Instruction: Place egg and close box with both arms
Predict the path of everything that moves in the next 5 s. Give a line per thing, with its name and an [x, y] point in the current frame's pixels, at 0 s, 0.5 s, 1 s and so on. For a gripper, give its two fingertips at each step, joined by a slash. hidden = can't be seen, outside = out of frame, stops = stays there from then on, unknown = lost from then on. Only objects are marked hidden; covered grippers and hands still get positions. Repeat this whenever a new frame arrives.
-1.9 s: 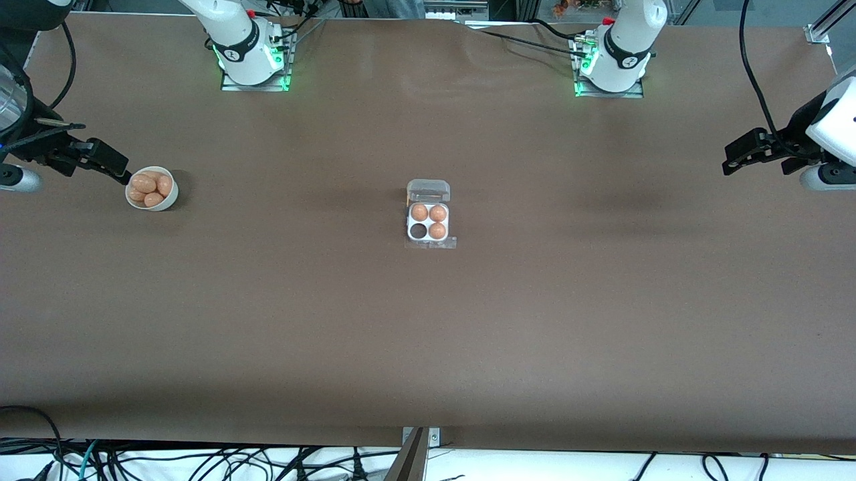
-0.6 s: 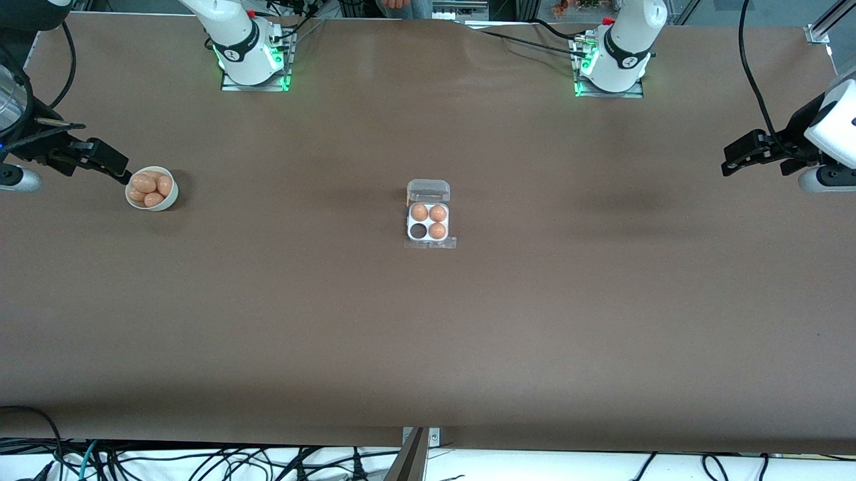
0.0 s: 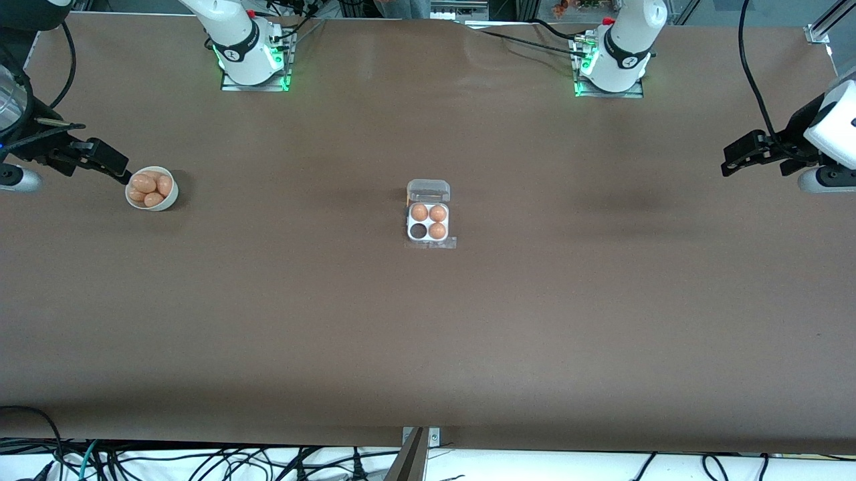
brown egg: [144, 184] [144, 184] [144, 184] [144, 184] [144, 184] [144, 184] [144, 184] [145, 185] [145, 186] [146, 187] [163, 198]
robot's right gripper: [75, 172]/[126, 180] [75, 172]/[126, 180] [95, 180]/[144, 187] [94, 194]/[135, 201] [107, 185]/[142, 189] [110, 182]/[145, 182] [117, 179]/[151, 179] [125, 179]/[154, 180] [136, 181]/[154, 182] stops

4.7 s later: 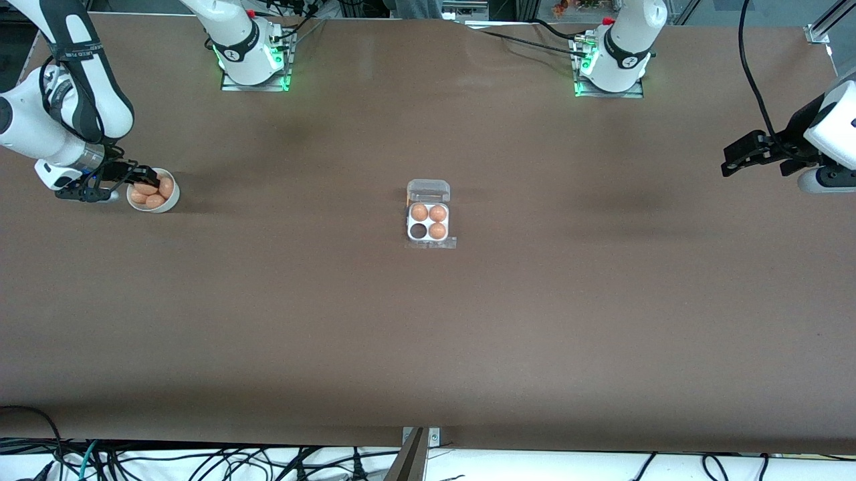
brown egg: [146, 187] [171, 203] [196, 220] [286, 236] [373, 238] [410, 235] [421, 231] stops
robot's left gripper: [726, 171]/[780, 169] [726, 171]/[780, 169] [726, 171]/[780, 169] [727, 171]/[781, 169] [727, 171]/[781, 169] [727, 171]/[781, 169] [727, 171]/[781, 169] [727, 171]/[781, 169] [724, 170]/[779, 169] [713, 170]/[767, 169] [637, 149]/[662, 148]
robot's right gripper: [139, 183]/[156, 183] [134, 186]/[150, 186] [163, 213]/[181, 213] [284, 230]/[303, 234] [375, 233]/[392, 239] [409, 226]/[427, 231] [411, 224]/[429, 229] [401, 222]/[435, 233] [368, 250]/[401, 266] [289, 263]/[326, 279] [177, 247]/[220, 253]

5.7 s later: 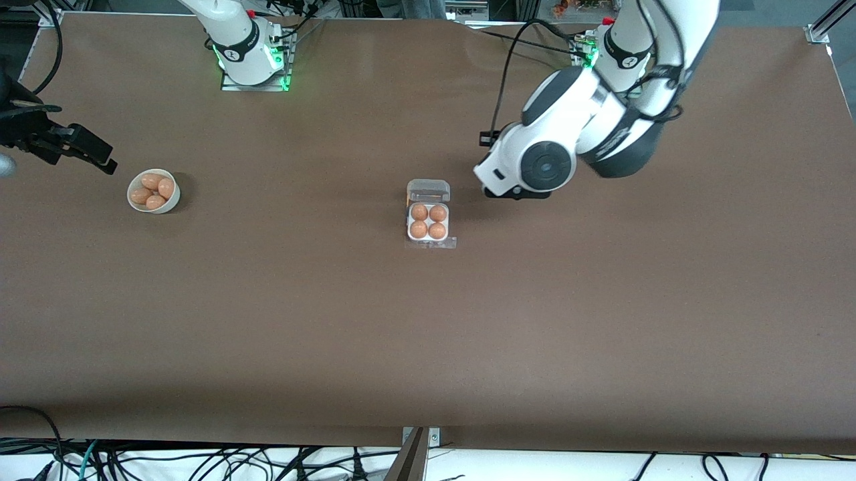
robot's left gripper: [503, 134]/[507, 134] [461, 136]/[465, 137] [441, 147]/[444, 147] [438, 178]/[441, 177] [449, 201]/[455, 200] [549, 236]/[584, 223] [682, 266]/[729, 247] [731, 241]/[789, 233] [715, 213]/[766, 207] [707, 209]/[758, 203] [708, 204]/[760, 200]

